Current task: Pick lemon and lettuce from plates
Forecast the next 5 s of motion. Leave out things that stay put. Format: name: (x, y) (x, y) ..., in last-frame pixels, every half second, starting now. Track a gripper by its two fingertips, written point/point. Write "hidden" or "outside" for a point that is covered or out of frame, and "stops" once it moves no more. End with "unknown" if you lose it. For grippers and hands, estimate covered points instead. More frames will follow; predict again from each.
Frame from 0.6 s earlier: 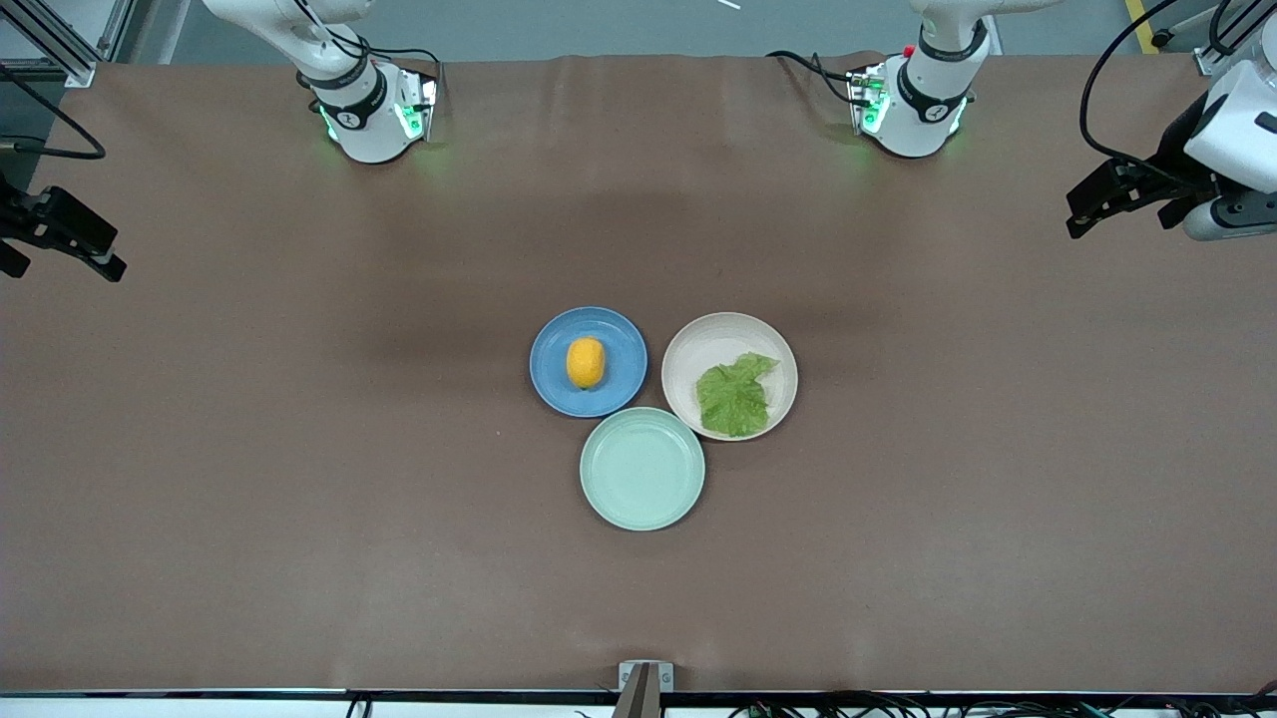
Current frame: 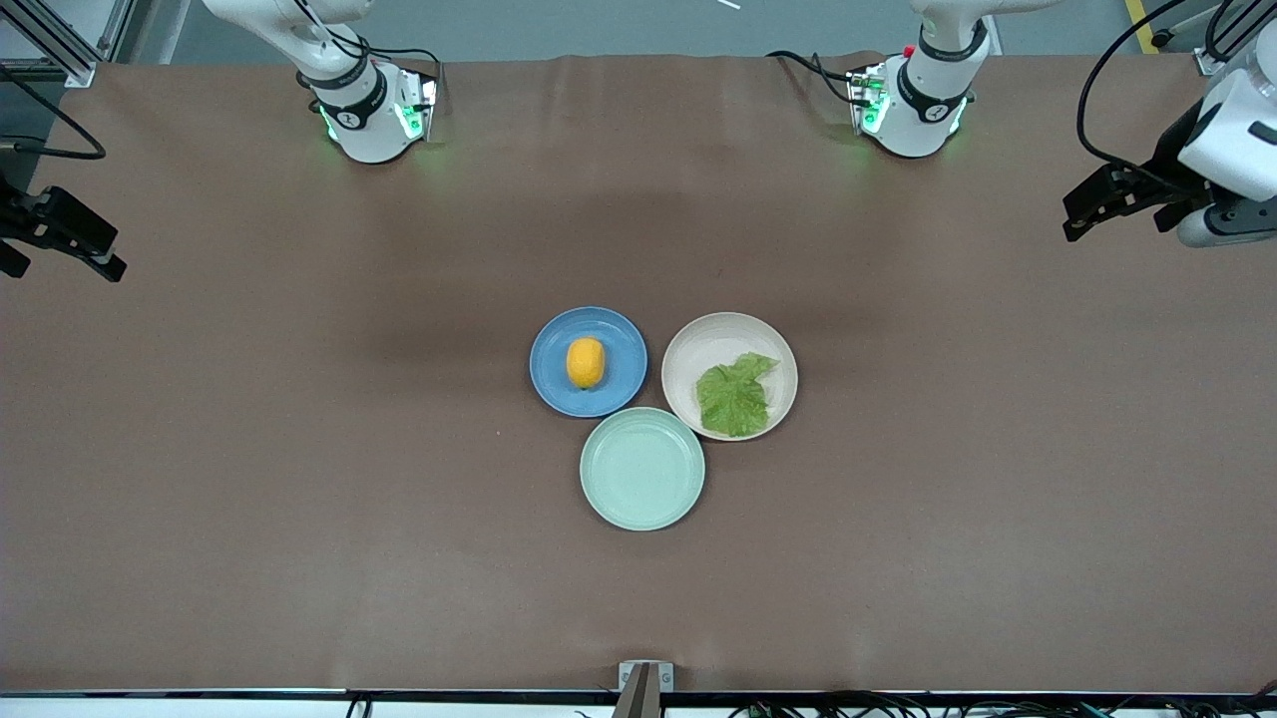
yellow lemon: (585, 363) (585, 363) (585, 363) (585, 363) (585, 363) (585, 363) (586, 362) (540, 351) (406, 347) (243, 371) (266, 383)
green lettuce leaf: (734, 395) (734, 395) (734, 395) (734, 395) (734, 395) (734, 395) (743, 406) (801, 427) (893, 436) (974, 431) (975, 435)
robot's left gripper: (1070, 235)/(1153, 226) (976, 284)/(1050, 272) (850, 348)/(904, 314) (766, 385)/(795, 343) (740, 403)/(754, 362) (745, 407)/(752, 373) (749, 401)/(750, 399) (825, 426)/(825, 424) (931, 437)/(932, 434) (997, 431)/(999, 429) (989, 443)/(999, 428)
robot's right gripper: (28, 271)/(117, 274) (88, 296)/(174, 295) (261, 315)/(340, 302) (473, 341)/(536, 334) (542, 352)/(597, 357) (557, 363)/(608, 367) (571, 363)/(604, 366) (553, 351)/(588, 354) (345, 334)/(387, 334) (227, 375)/(263, 371) (258, 388)/(290, 385)

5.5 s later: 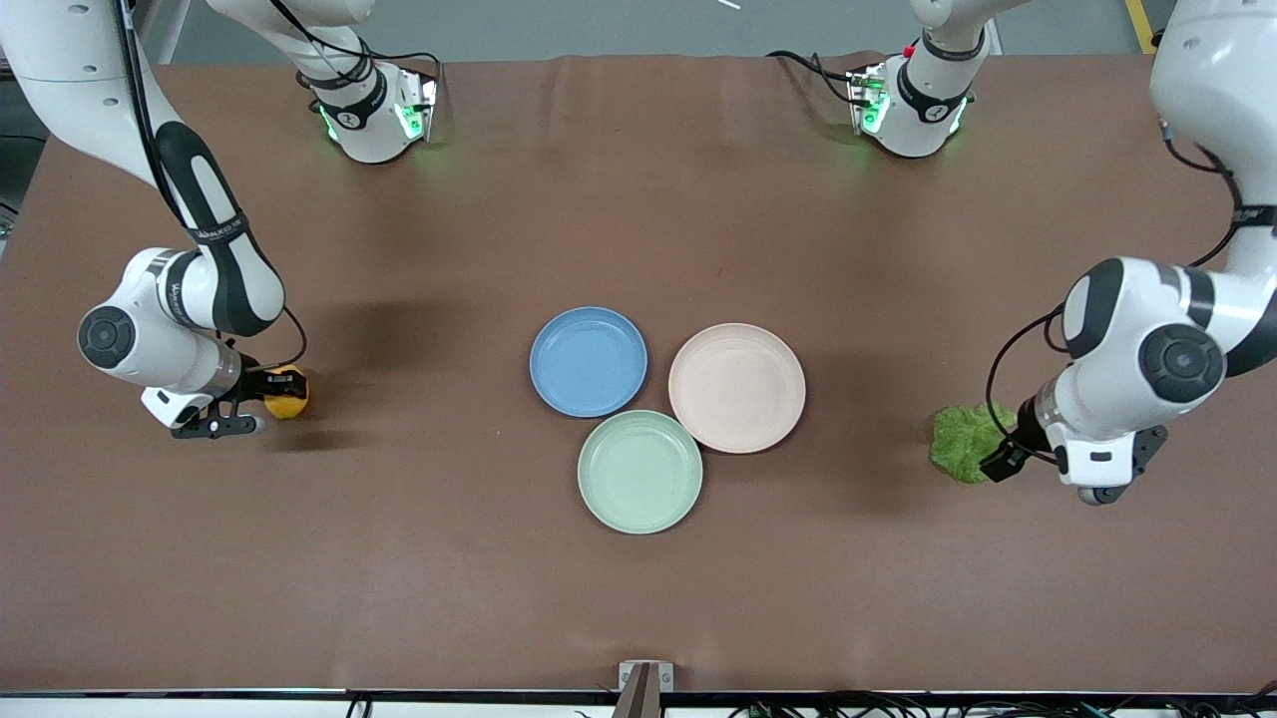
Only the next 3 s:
robot's left gripper: (988, 466)/(1024, 423) (1058, 436)/(1119, 401) (1081, 383)/(1157, 360) (1115, 306)/(1197, 293) (1095, 253)/(1177, 244) (1066, 225)/(1149, 220) (1068, 228)/(1150, 222)
robot's right gripper: (268, 396)/(300, 393) (238, 395)/(290, 389) (151, 323)/(215, 319) (66, 265)/(142, 264) (74, 260)/(154, 259) (46, 257)/(130, 257) (27, 255)/(114, 256)

